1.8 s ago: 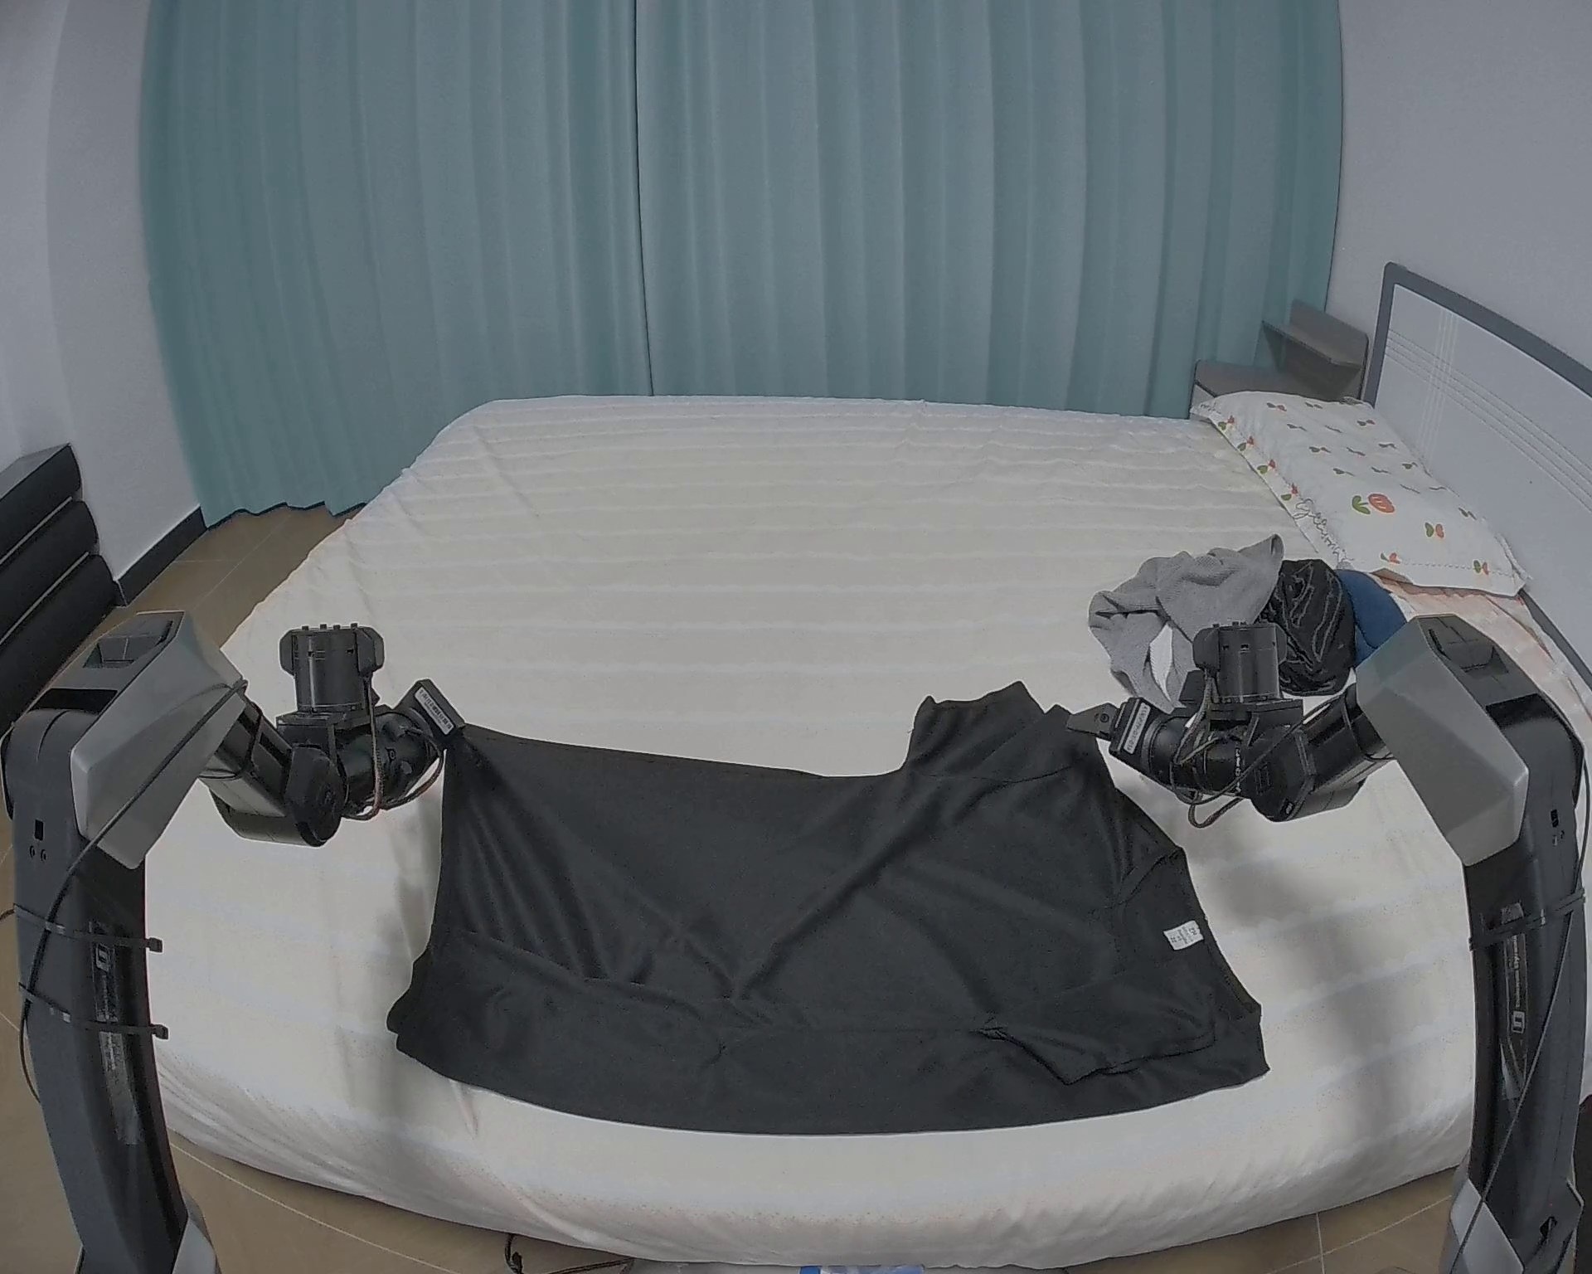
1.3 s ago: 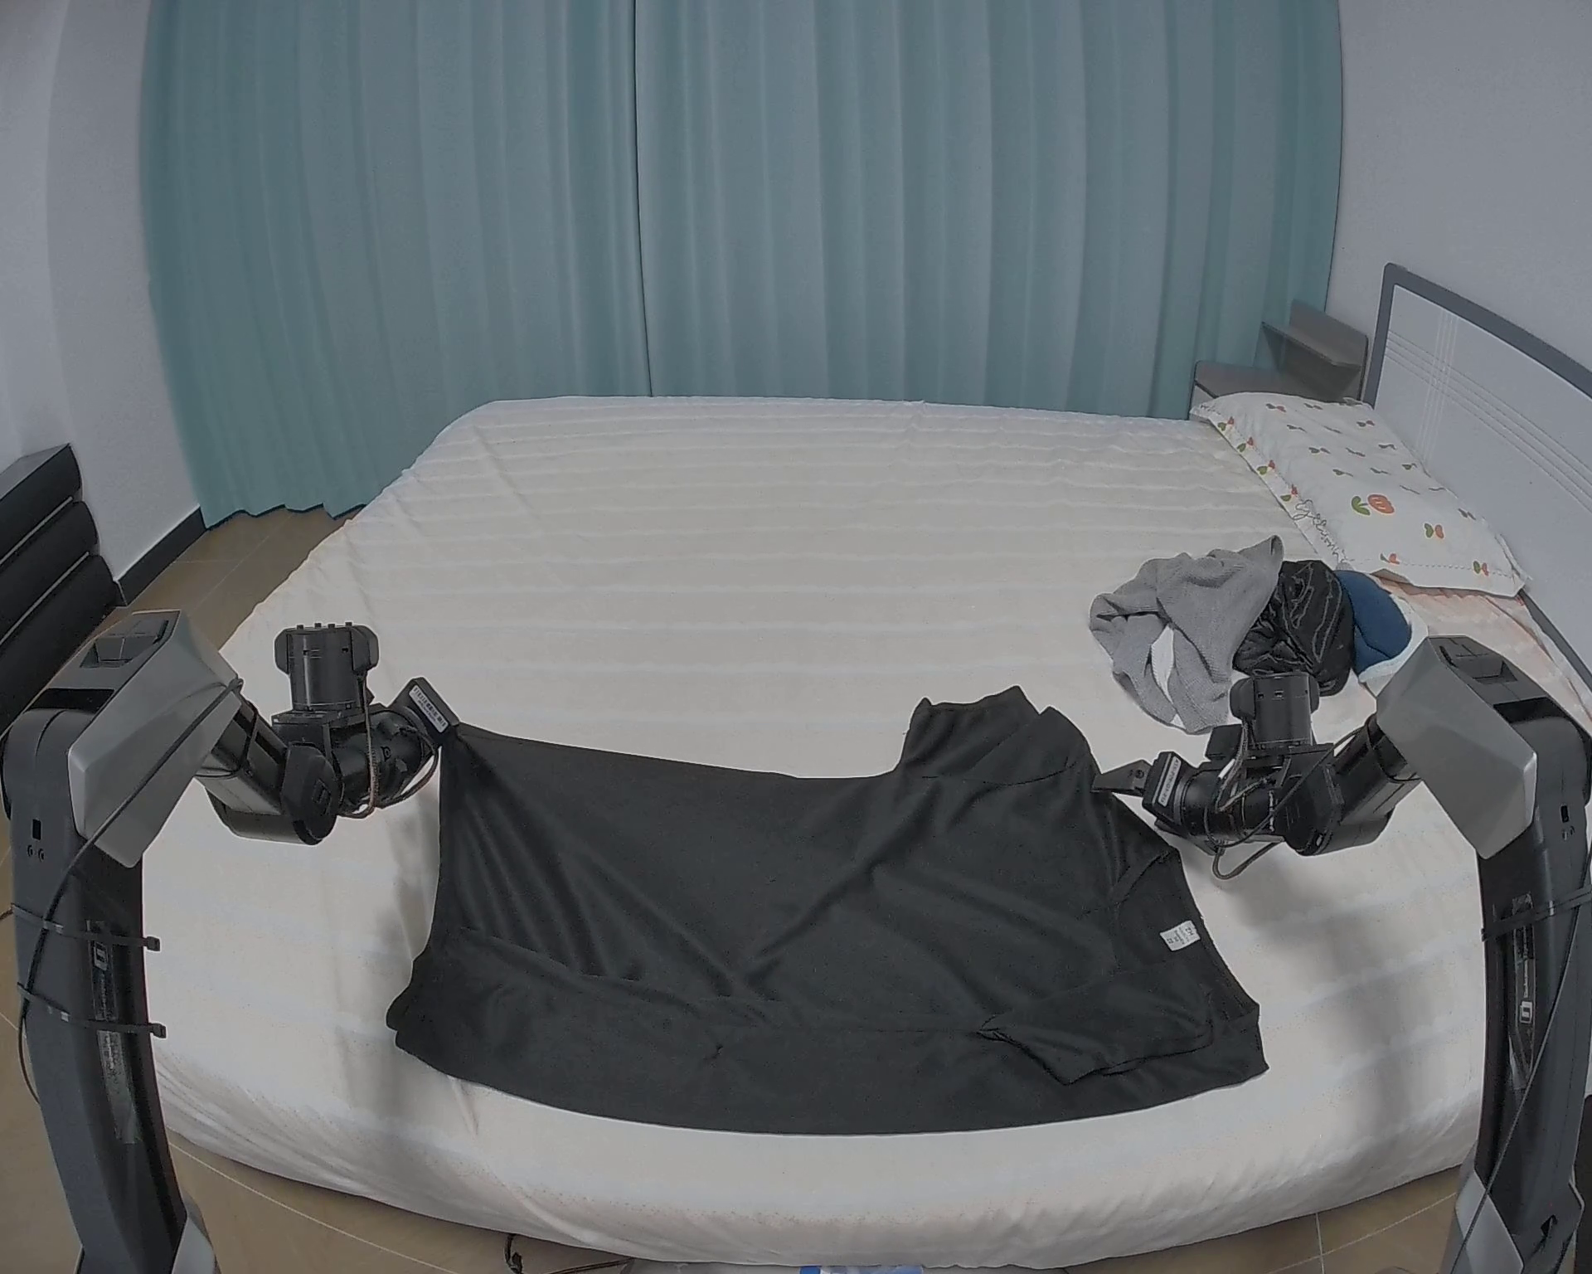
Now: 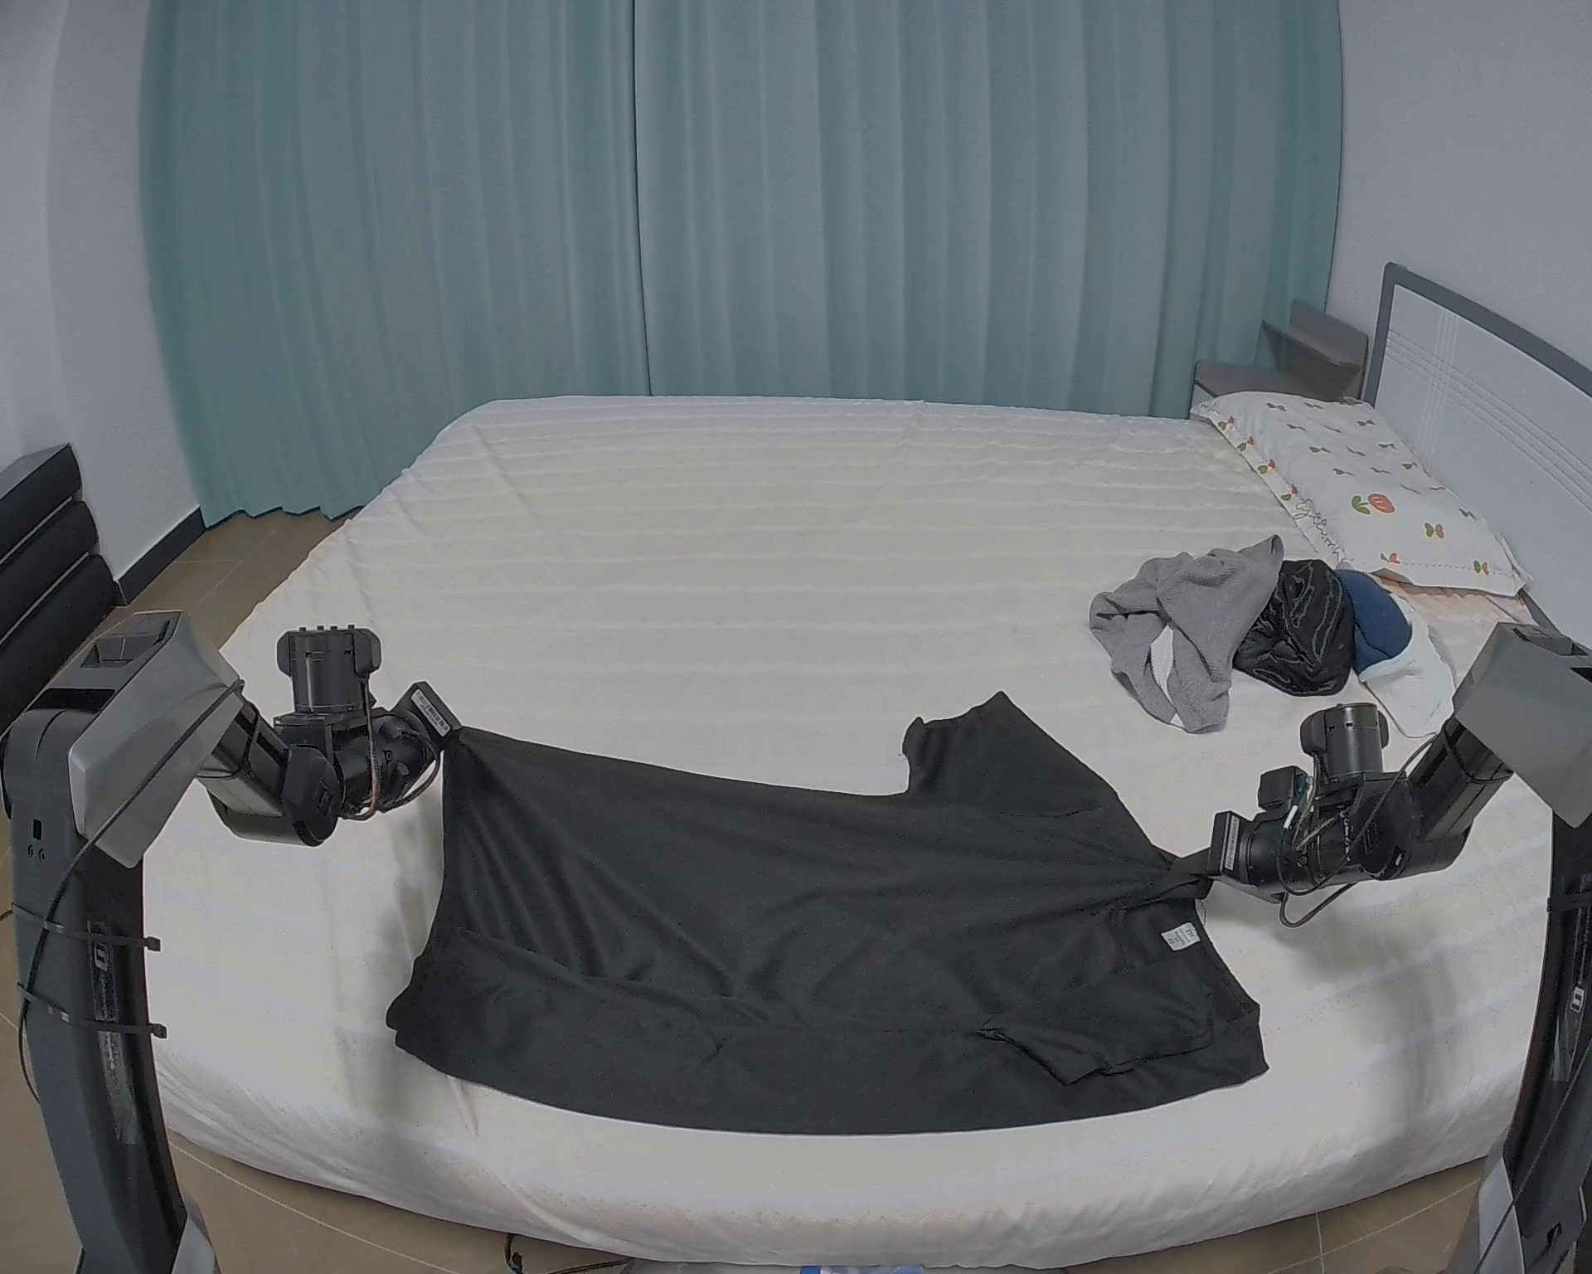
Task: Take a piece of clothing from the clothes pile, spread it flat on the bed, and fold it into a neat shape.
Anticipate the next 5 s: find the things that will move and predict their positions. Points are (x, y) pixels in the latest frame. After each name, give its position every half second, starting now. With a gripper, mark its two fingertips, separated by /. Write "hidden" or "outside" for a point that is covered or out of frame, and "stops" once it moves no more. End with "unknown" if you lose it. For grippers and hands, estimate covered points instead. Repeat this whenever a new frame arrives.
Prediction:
robot's right gripper: (1177, 866)/(1182, 868) (1119, 769)/(1181, 807) (1047, 768)/(1113, 806) (1092, 771)/(1096, 773) (1112, 693)/(1115, 696) (1118, 686)/(1122, 689) (1118, 738)/(1121, 742) (1070, 737)/(1125, 786) (1086, 751)/(1093, 756) (1115, 705)/(1118, 708) (1129, 678)/(1132, 682)

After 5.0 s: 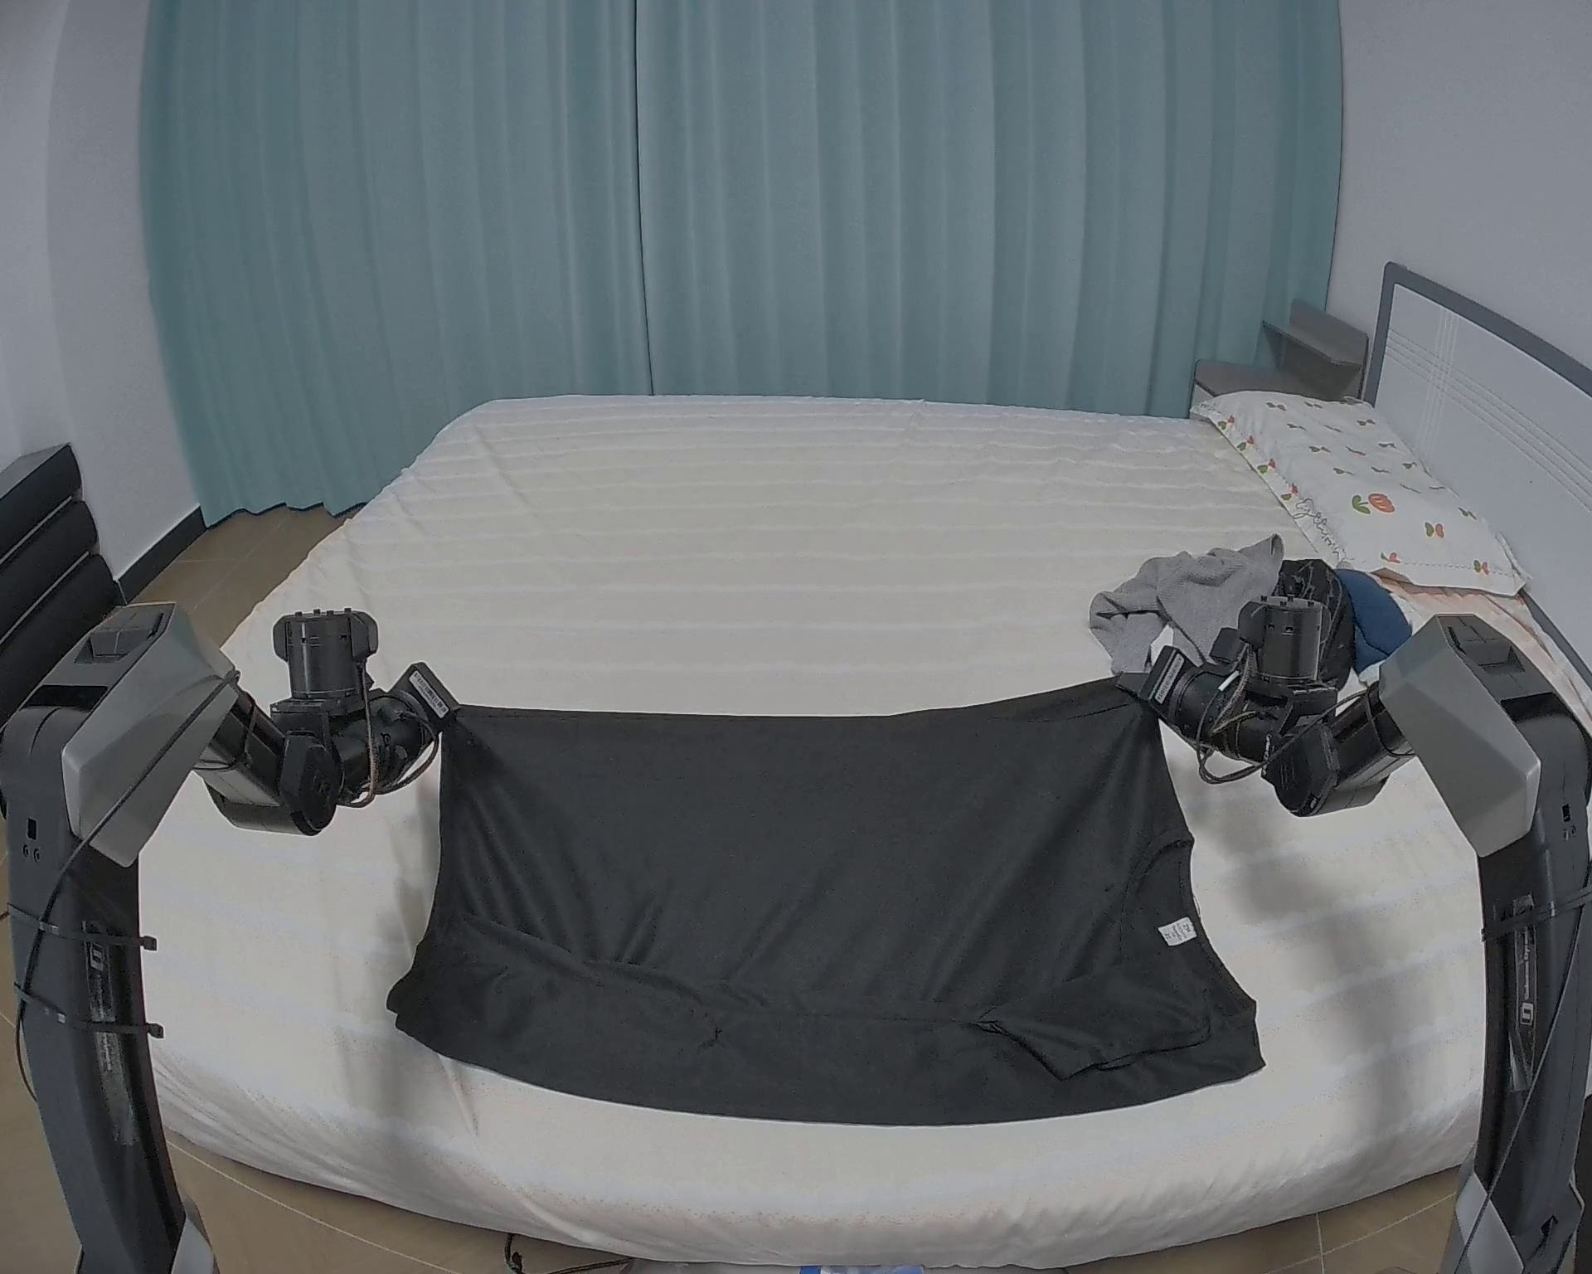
black T-shirt: (826, 901) (825, 906) (824, 911) (828, 941) (834, 969) stops
robot's left gripper: (442, 717)/(445, 713) (441, 713)/(445, 709) (435, 733)/(438, 730) (425, 795)/(429, 792) (423, 881)/(427, 879) (403, 920)/(449, 894) (381, 878)/(451, 815) (428, 862)/(494, 798) (461, 857)/(465, 854) (433, 846)/(437, 842) (435, 849)/(439, 845)
robot's right gripper: (1129, 678)/(1132, 682) (1135, 685)/(1139, 688) (1148, 714)/(1152, 717) (1164, 785)/(1168, 789) (1177, 887)/(1181, 888) (1159, 912)/(1198, 925) (1167, 842)/(1221, 890) (1157, 832)/(1207, 887) (1151, 832)/(1199, 889) (1142, 828)/(1188, 889) (1158, 861)/(1167, 872)

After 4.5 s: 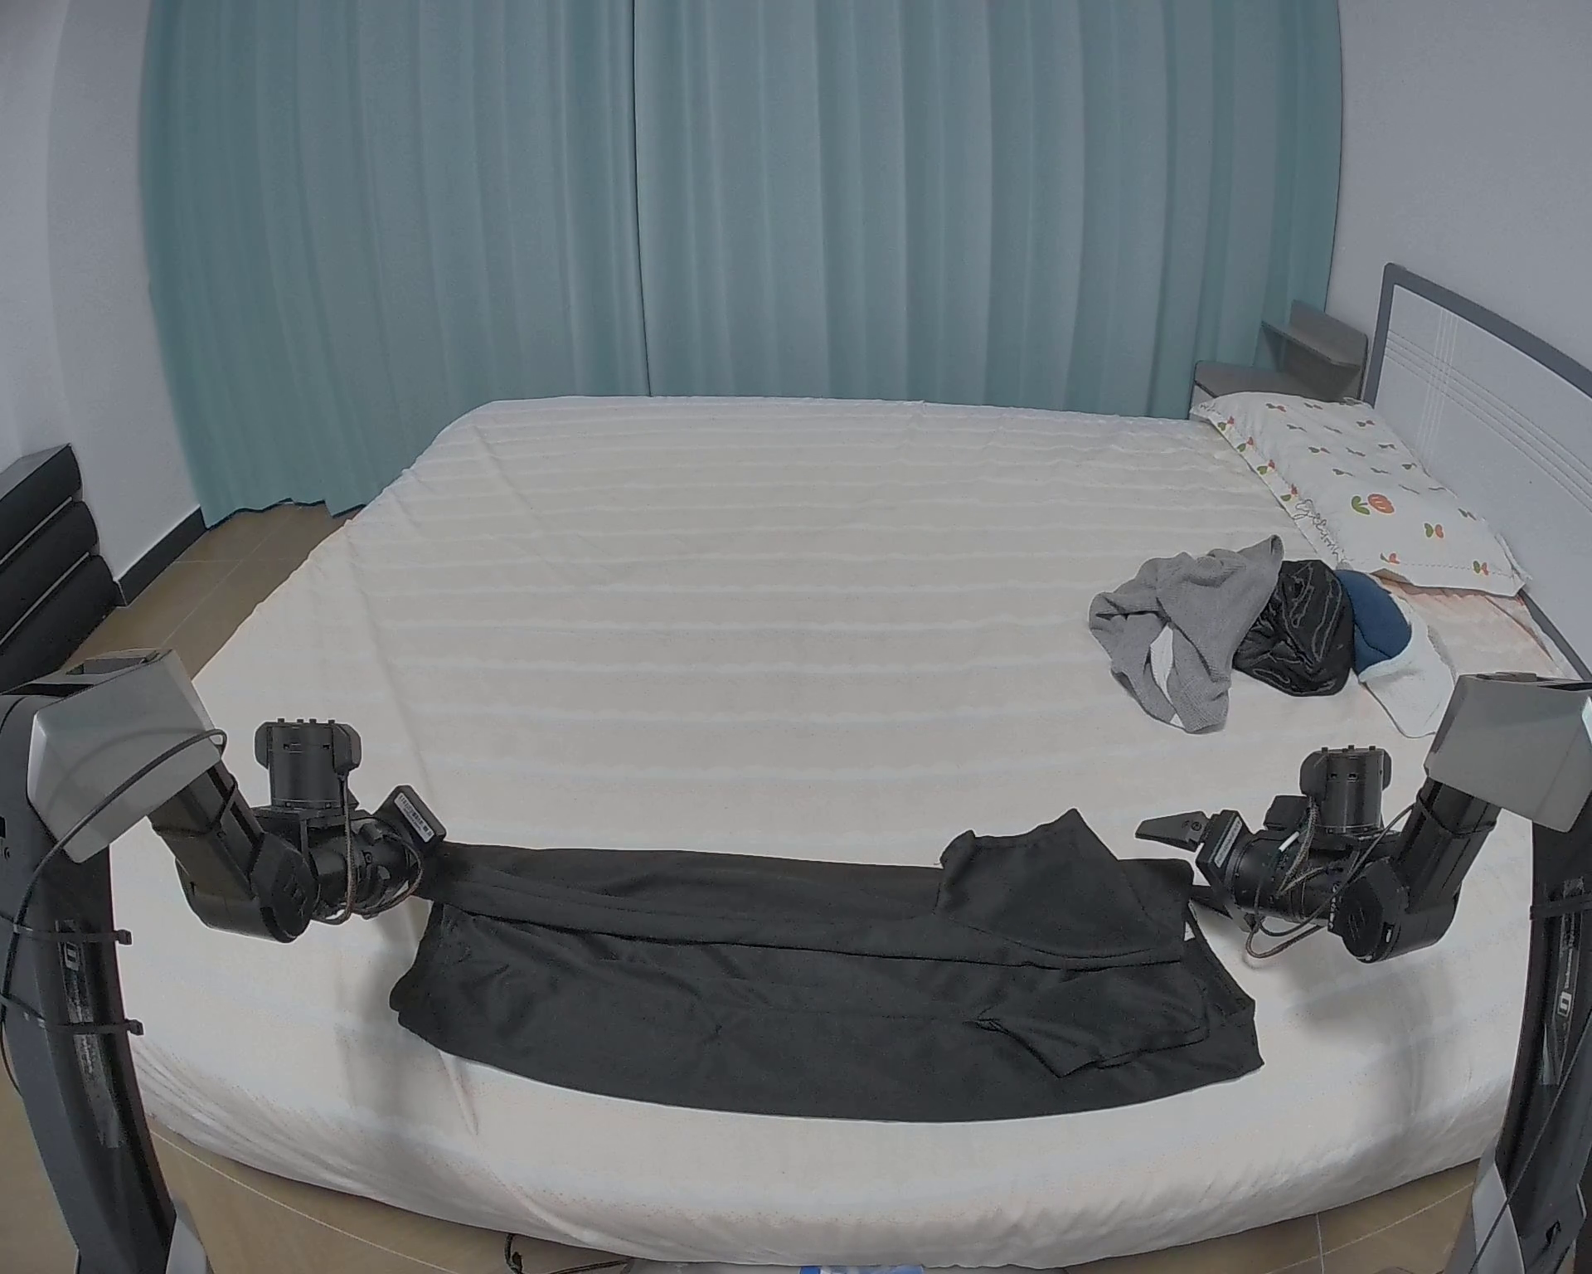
robot's left gripper: (433, 846)/(437, 842) (435, 849)/(439, 845) (436, 858)/(441, 851) (406, 886)/(467, 815) (411, 891)/(479, 826) (422, 886)/(491, 824) (451, 863)/(455, 859) (445, 854)/(449, 850) (444, 849)/(447, 846) (443, 849)/(447, 845) (434, 839)/(438, 835)
robot's right gripper: (1142, 828)/(1188, 889) (1158, 861)/(1167, 872) (1172, 842)/(1175, 847) (1166, 790)/(1210, 859) (1173, 788)/(1217, 859) (1172, 792)/(1215, 862) (1153, 805)/(1202, 875) (1142, 865)/(1203, 929) (1122, 877)/(1189, 937) (1123, 887)/(1183, 939) (1162, 894)/(1167, 898)

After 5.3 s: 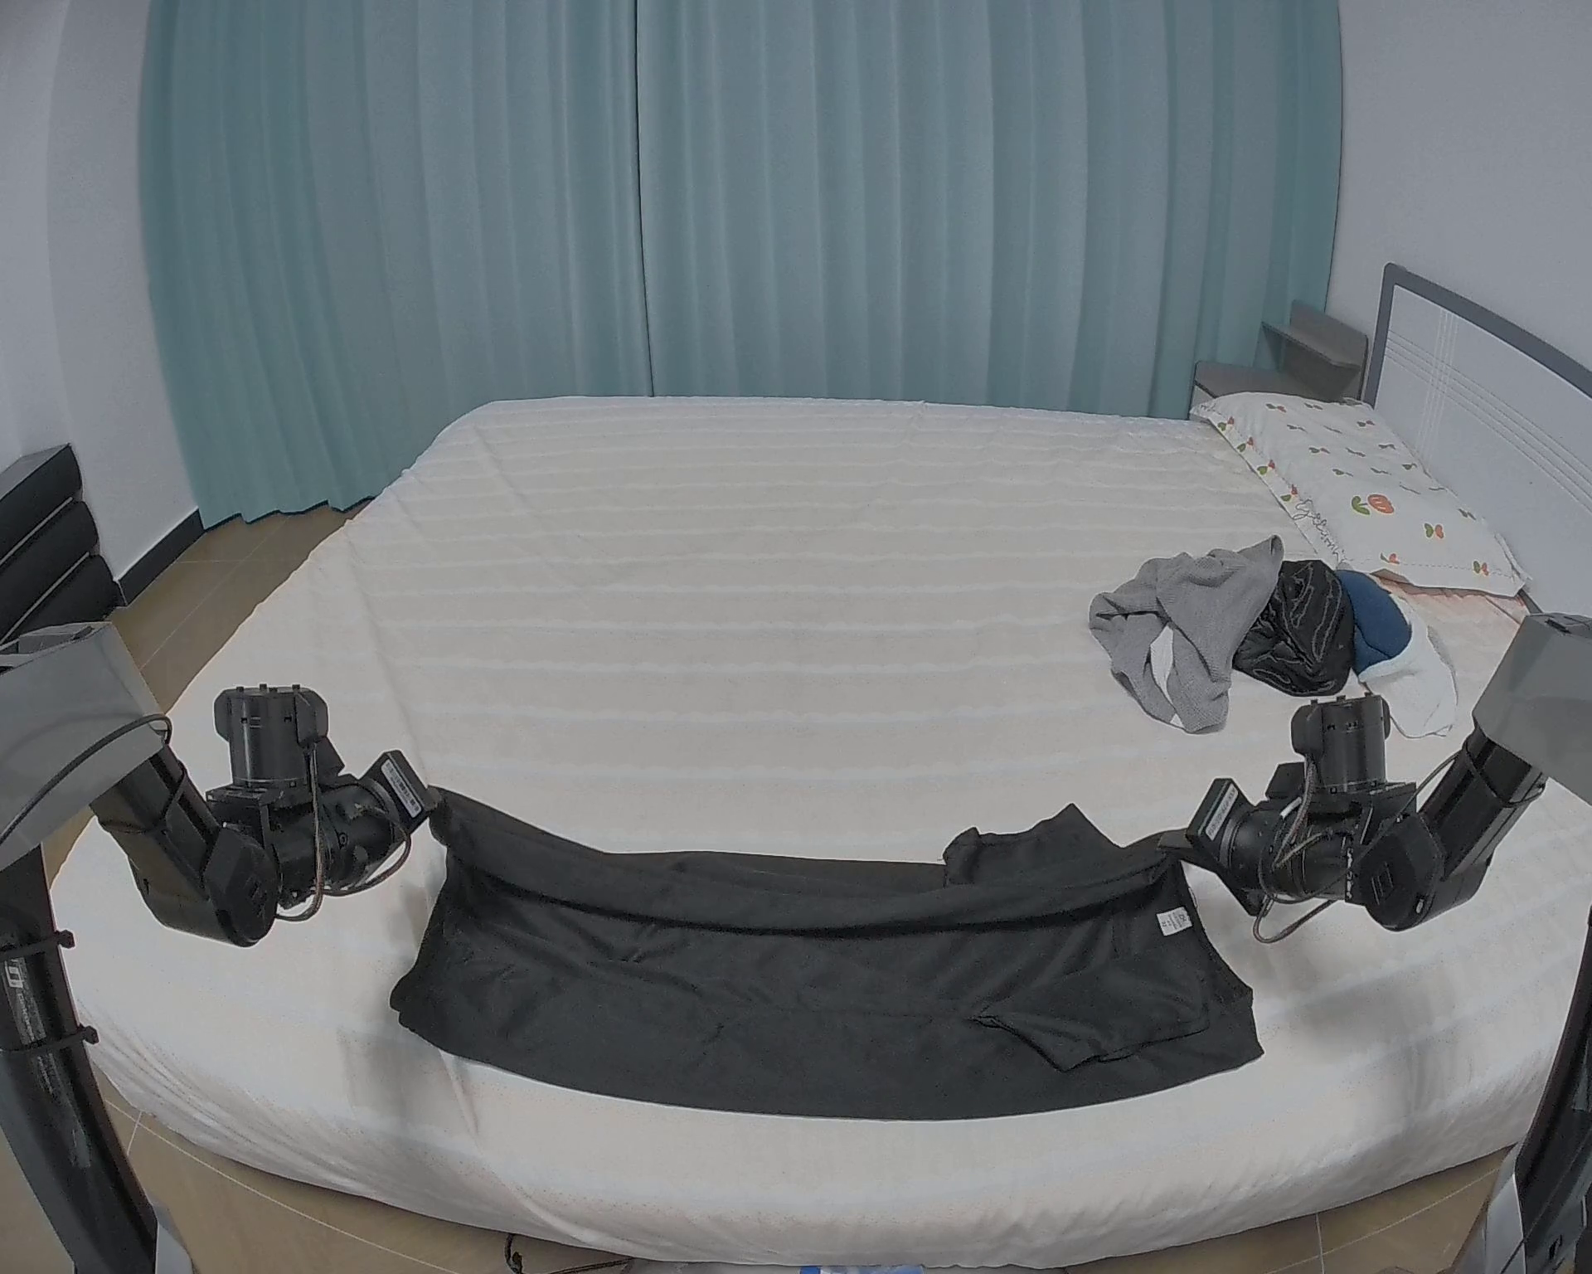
black T-shirt: (828, 965) (821, 903) (818, 883) (813, 879) (809, 883) (810, 893) (817, 930) (824, 946) stops
robot's left gripper: (432, 806)/(436, 803) (424, 705)/(427, 701) (425, 682)/(427, 678) (413, 669)/(416, 665) (404, 681)/(406, 676) (414, 707)/(416, 703) (410, 776)/(413, 772) (416, 865)/(422, 860) (380, 897)/(445, 837) (387, 855)/(436, 777) (399, 866)/(445, 787)
robot's right gripper: (1166, 840)/(1170, 845) (1158, 707)/(1162, 712) (1151, 688)/(1155, 692) (1147, 705)/(1151, 710) (1143, 701)/(1146, 705) (1142, 712)/(1145, 717) (1159, 787)/(1163, 791) (1157, 889)/(1161, 892) (1155, 818)/(1216, 872) (1107, 781)/(1168, 838) (1086, 822)/(1123, 854)

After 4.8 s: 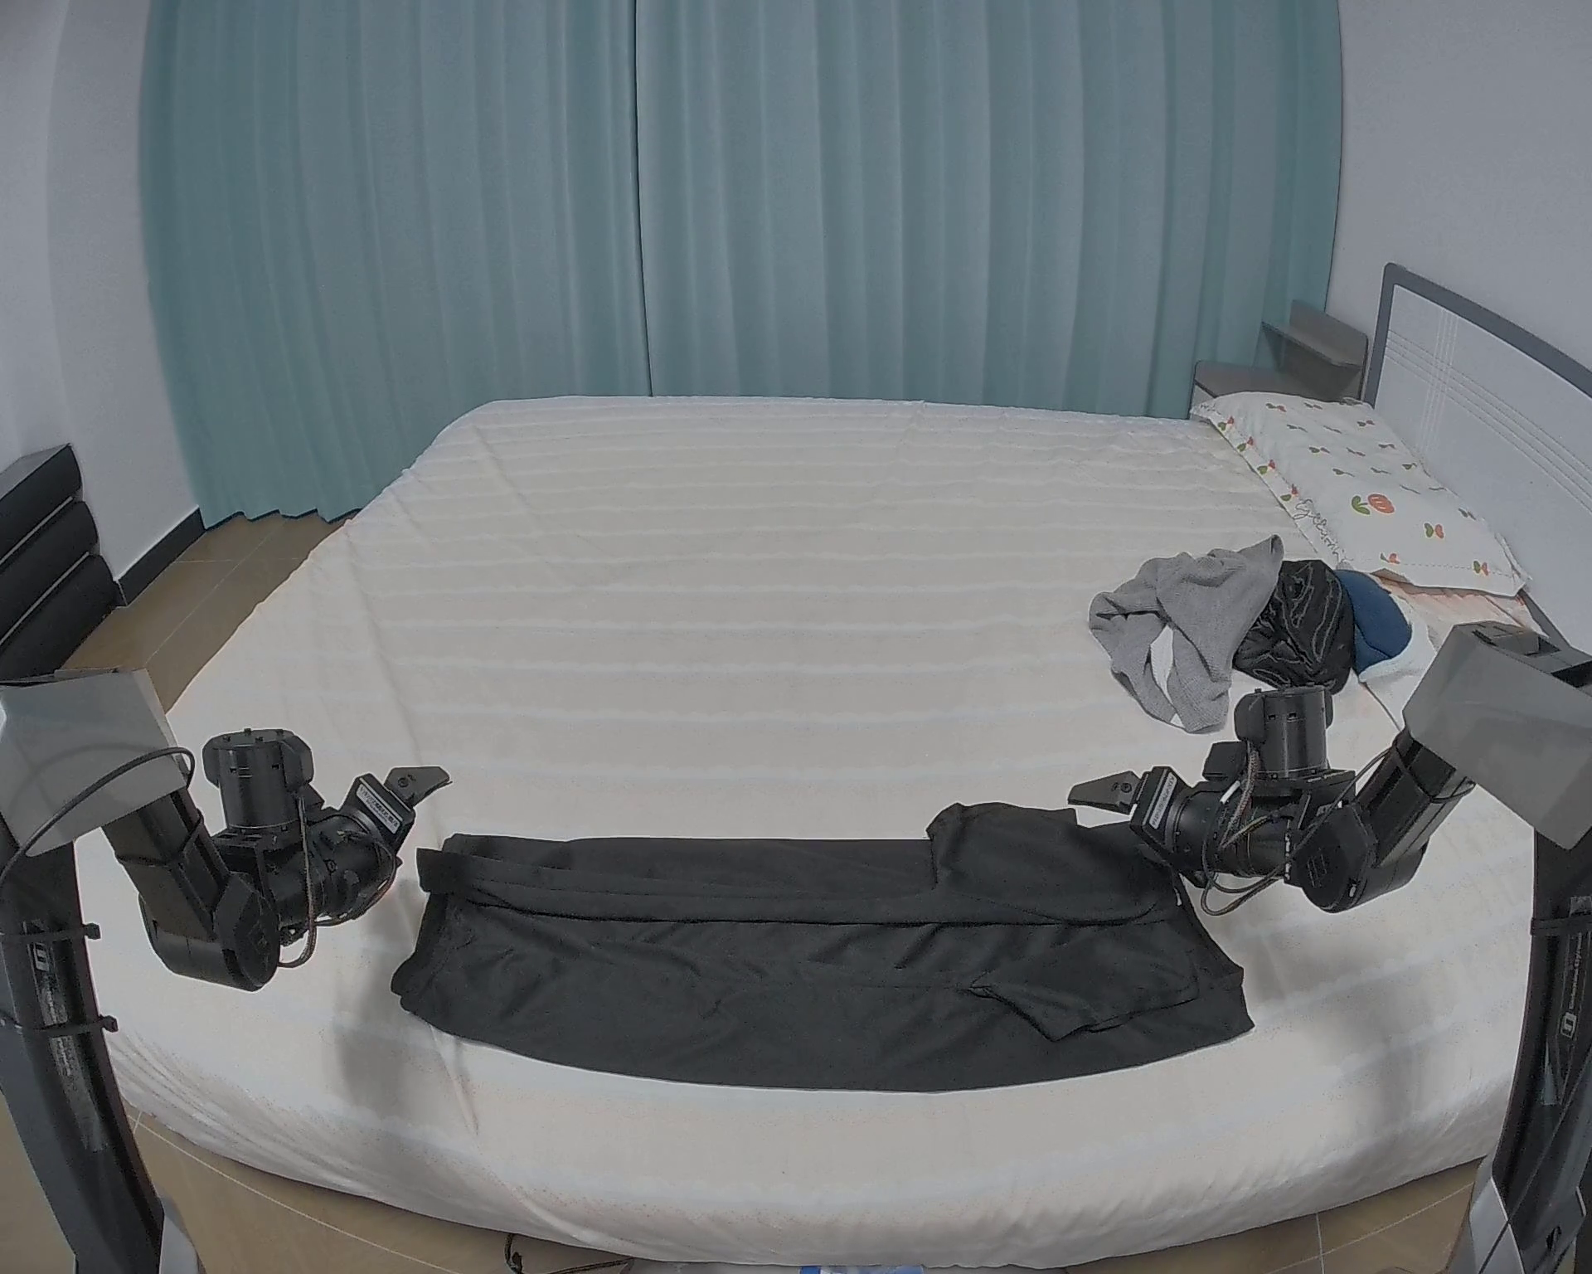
robot's left gripper: (397, 860)/(443, 780) (403, 878)/(449, 800) (405, 884)/(453, 806) (426, 896)/(478, 819) (461, 906)/(468, 899) (434, 903)/(438, 899) (406, 902)/(462, 838) (438, 886)/(483, 829) (446, 908)/(450, 905) (429, 914)/(433, 911) (431, 914)/(435, 910)
robot's right gripper: (1075, 792)/(1139, 846) (1118, 836)/(1121, 839) (1116, 851)/(1143, 875) (1140, 824)/(1194, 895) (1144, 834)/(1196, 909) (1144, 846)/(1197, 920) (1144, 846)/(1197, 920) (1143, 846)/(1196, 920) (1147, 849)/(1200, 923) (1144, 849)/(1197, 923) (1108, 847)/(1164, 915)

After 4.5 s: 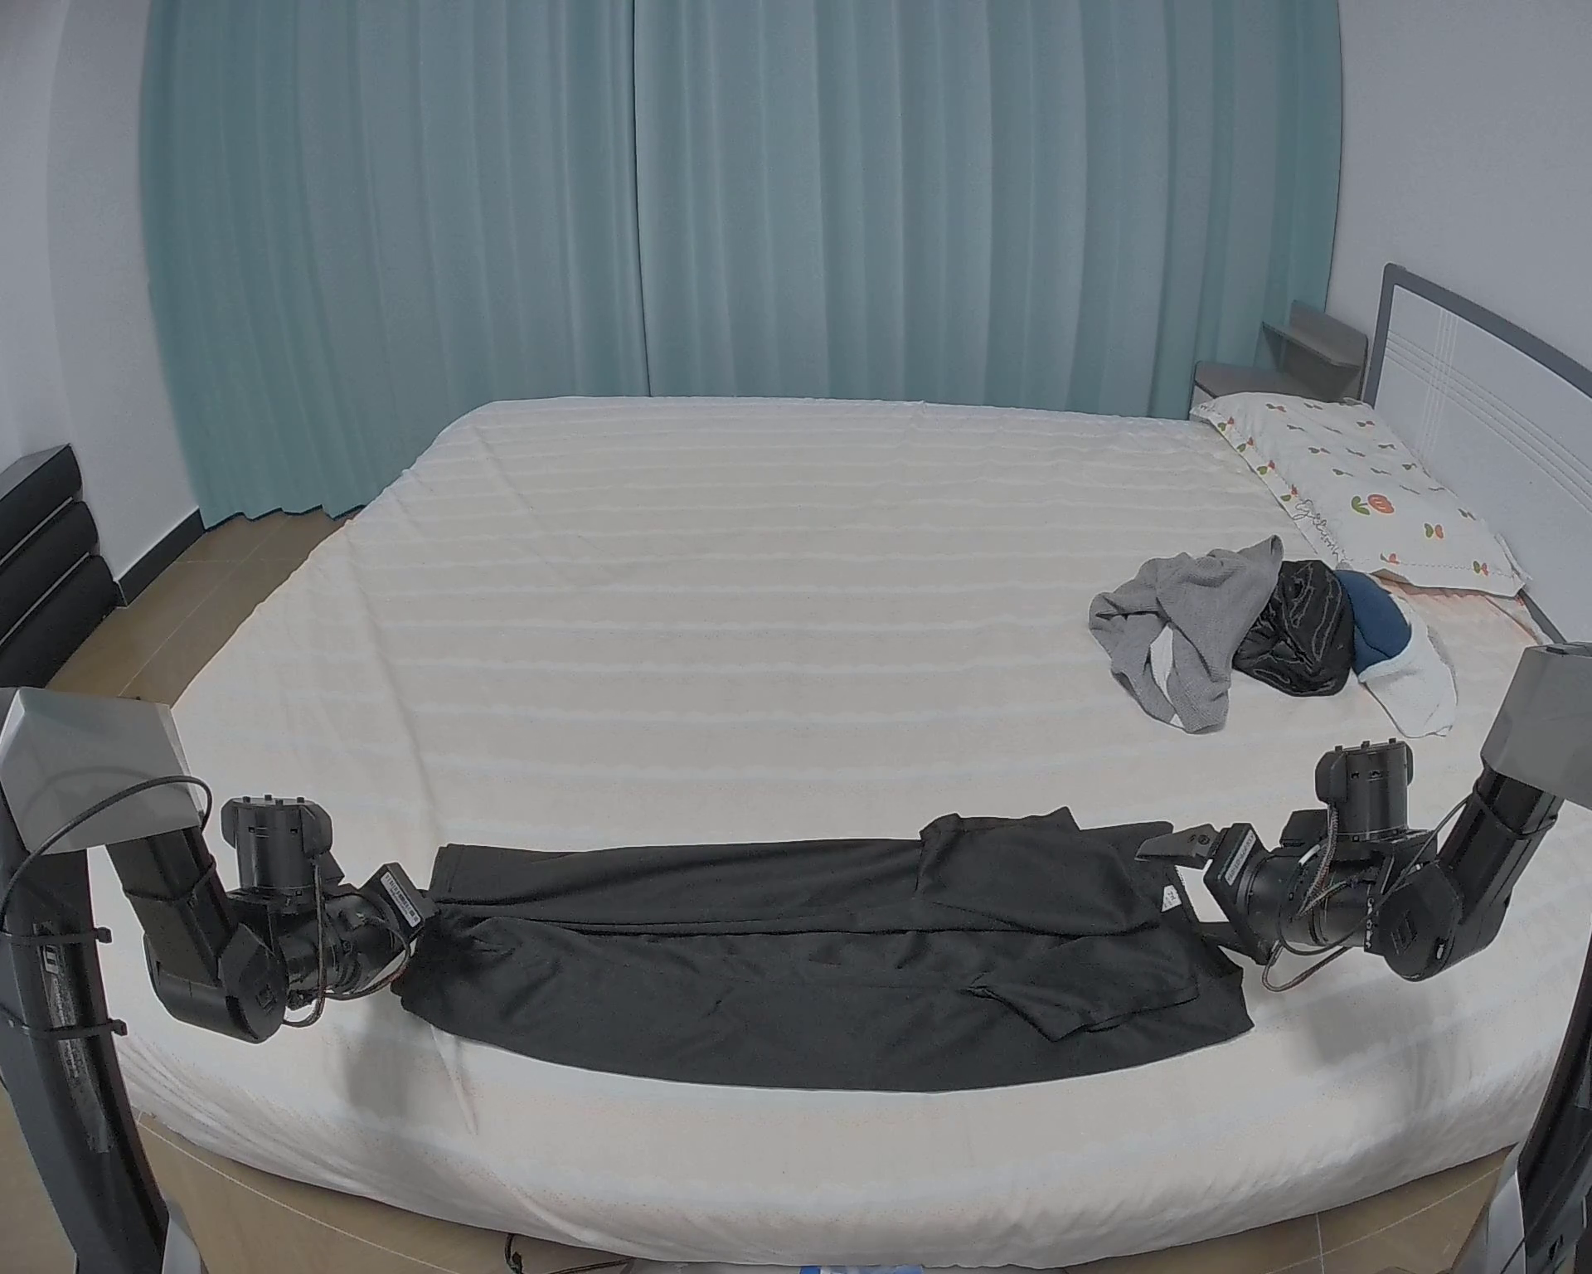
robot's left gripper: (429, 914)/(433, 911) (431, 914)/(435, 910) (430, 915)/(434, 911) (430, 917)/(434, 913) (392, 930)/(456, 866) (397, 862)/(460, 799) (427, 897)/(504, 862) (436, 927)/(500, 907) (453, 906)/(461, 903) (435, 885)/(443, 882) (435, 882)/(442, 879)
robot's right gripper: (1144, 849)/(1197, 923) (1108, 847)/(1164, 915) (1132, 901)/(1136, 905) (1151, 920)/(1155, 924) (1134, 870)/(1199, 925) (1155, 834)/(1210, 901) (1149, 841)/(1205, 908) (1145, 845)/(1202, 911) (1147, 842)/(1204, 909) (1152, 840)/(1207, 908) (1161, 832)/(1215, 900)

